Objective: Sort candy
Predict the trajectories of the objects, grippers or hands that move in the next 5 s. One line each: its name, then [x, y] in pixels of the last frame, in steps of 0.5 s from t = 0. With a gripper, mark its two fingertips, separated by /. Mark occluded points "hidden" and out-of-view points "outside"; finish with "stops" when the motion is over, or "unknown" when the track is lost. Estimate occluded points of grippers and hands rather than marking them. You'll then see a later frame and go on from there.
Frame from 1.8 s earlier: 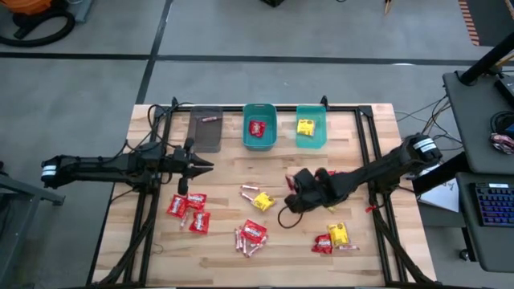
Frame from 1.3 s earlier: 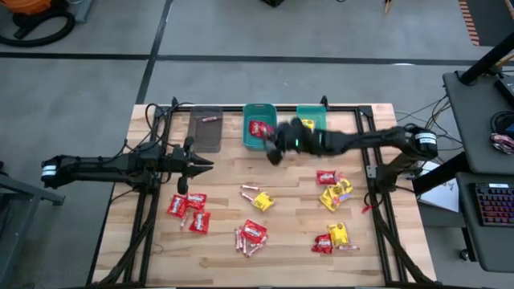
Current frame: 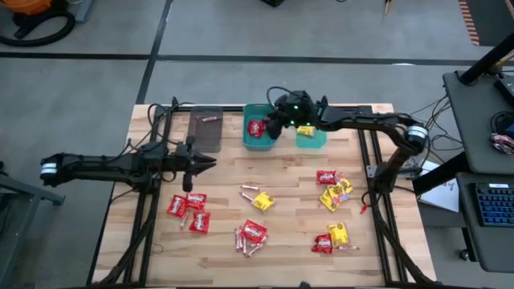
pink candy roll: [250, 188] [250, 188] [250, 188] [250, 188] [250, 188] [250, 188] [248, 186] [243, 177] hidden hidden hidden
robot's left gripper: [216, 161]/[216, 163] [223, 167]/[223, 171] [235, 172]/[234, 181] [247, 185]/[246, 194] [251, 186]/[250, 194] [251, 186]/[250, 193] [250, 188]/[250, 188] [234, 162]/[234, 163] [203, 130]/[204, 130] [205, 127]/[205, 128] [211, 122]/[211, 123]
robot's right gripper: [262, 122]/[266, 117] [269, 163]/[270, 155] [280, 177]/[282, 169] stops

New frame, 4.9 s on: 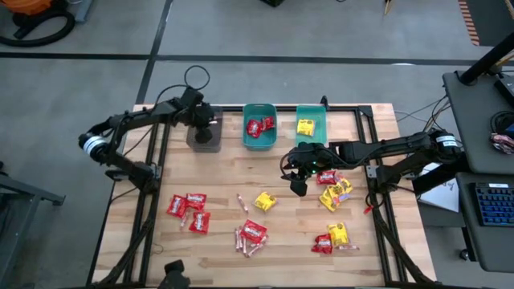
yellow candy packet: [338, 193] [338, 193] [338, 193] [338, 193] [338, 193] [338, 193] [333, 191] hidden [303, 124] [305, 130] [306, 133]
robot's left gripper: [210, 123]/[210, 124] [211, 119]/[212, 123] [213, 124]/[215, 127] [223, 146]/[223, 149] [222, 158]/[222, 161] [222, 157]/[222, 160] [222, 157]/[222, 160] [223, 157]/[223, 160] [224, 157]/[224, 160] [224, 157]/[224, 160] [224, 172]/[224, 175]
robot's right gripper: [282, 177]/[283, 169] [282, 177]/[283, 169] [282, 177]/[284, 170] [289, 182]/[293, 177] [329, 190]/[337, 187] [328, 195]/[335, 191] [325, 193]/[325, 193] [316, 183]/[316, 183] [302, 135]/[302, 135] [314, 116]/[314, 116] [292, 131]/[292, 130]

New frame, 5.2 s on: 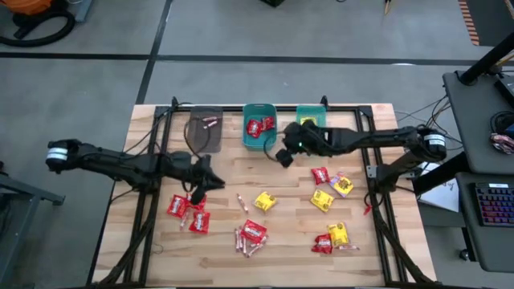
red candy packet: [196, 201] [196, 201] [196, 201] hidden hidden [245, 150] [251, 125] [255, 112] [255, 116] [255, 120] [255, 122]
robot's left gripper: [224, 187]/[224, 189] [206, 207]/[207, 210] [195, 200]/[196, 209] [197, 202]/[197, 205] [213, 199]/[213, 199] [251, 135]/[251, 135] [255, 108]/[255, 108] [255, 110]/[256, 113] [248, 125]/[249, 129] [239, 166]/[238, 170] [232, 158]/[233, 162]
robot's right gripper: [282, 141]/[282, 141] [276, 149]/[276, 149] [277, 151]/[277, 151] [280, 154]/[280, 154] [283, 159]/[283, 159] [284, 167]/[284, 166] [284, 171]/[284, 171] [283, 171]/[283, 171] [283, 176]/[283, 176] [288, 186]/[288, 186] [276, 195]/[276, 188]

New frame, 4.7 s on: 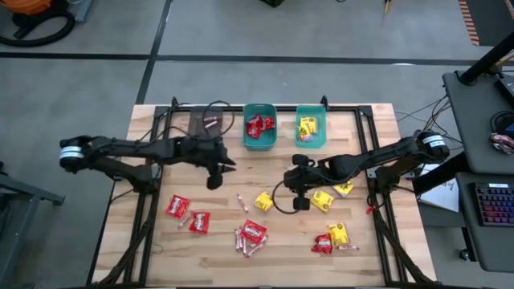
yellow candy packet: [265, 201] [265, 201] [265, 201] [265, 198] [261, 194] [256, 193] [254, 183] [253, 171] [253, 167] [260, 158] [278, 141]
robot's left gripper: [235, 165]/[235, 169] [232, 157]/[233, 161] [234, 157]/[234, 161] [239, 168]/[238, 172] [245, 180]/[242, 188] [255, 189]/[248, 201] [251, 192]/[251, 193] [252, 169]/[252, 169] [252, 170]/[252, 170] [252, 169]/[252, 171] [247, 169]/[247, 175]
robot's right gripper: [285, 187]/[285, 186] [272, 203]/[270, 193] [269, 207]/[267, 198] [268, 199]/[268, 199] [262, 189]/[262, 189] [255, 195]/[255, 195] [254, 192]/[254, 187] [257, 177]/[259, 166] [256, 171]/[260, 159] [252, 169]/[252, 168] [281, 132]/[282, 132]

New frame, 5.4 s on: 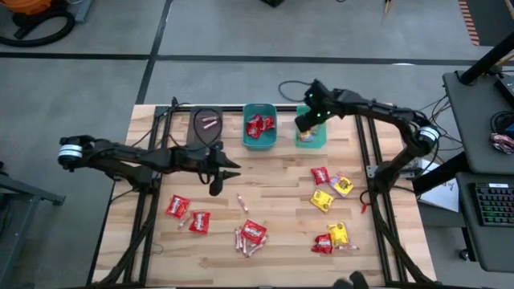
pink candy roll: [243, 202] [243, 202] [243, 202] [243, 202] [243, 202] [240, 195] [213, 149] [198, 122] [198, 122] [198, 123] hidden
robot's left gripper: [240, 168]/[240, 173] [237, 169]/[237, 174] [235, 187]/[234, 192] [244, 195]/[240, 204] [246, 199]/[243, 206] [241, 199]/[241, 200] [216, 143]/[216, 144] [197, 122]/[197, 123] [198, 124]/[200, 125] [197, 123]/[202, 125] [209, 131]/[212, 134]
robot's right gripper: [307, 121]/[307, 121] [309, 120]/[314, 118] [293, 117]/[299, 113] [283, 146]/[286, 138] [282, 156]/[284, 148] [284, 159]/[287, 152] [286, 163]/[290, 156] [280, 161]/[284, 154] [281, 155]/[285, 148] stops

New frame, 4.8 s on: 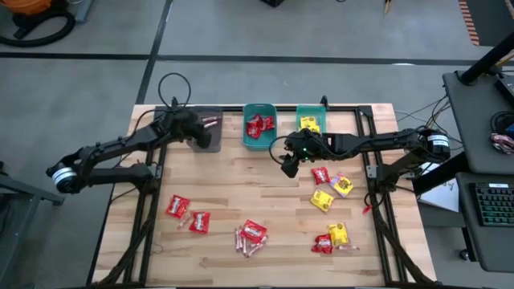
red candy packet: [177, 206] [177, 206] [177, 206] [177, 206] [175, 207] [181, 206] [181, 206] [181, 206] [196, 202] [211, 197] [226, 193]
robot's left gripper: [205, 127]/[209, 129] [218, 156]/[220, 160] [199, 201]/[201, 205] [182, 198]/[187, 201] [179, 201]/[182, 204] [197, 194]/[197, 194] [207, 204]/[207, 204] [191, 204]/[193, 208] [183, 202]/[186, 207] [189, 202]/[190, 202] [231, 192]/[231, 192]
robot's right gripper: [280, 156]/[284, 149] [280, 156]/[284, 149] [279, 158]/[283, 151] [279, 159]/[283, 152] [277, 158]/[281, 151] [277, 158]/[281, 151] [277, 162]/[280, 154] [275, 162]/[279, 155] [276, 163]/[279, 155] [276, 163]/[279, 155] [268, 170]/[269, 161]

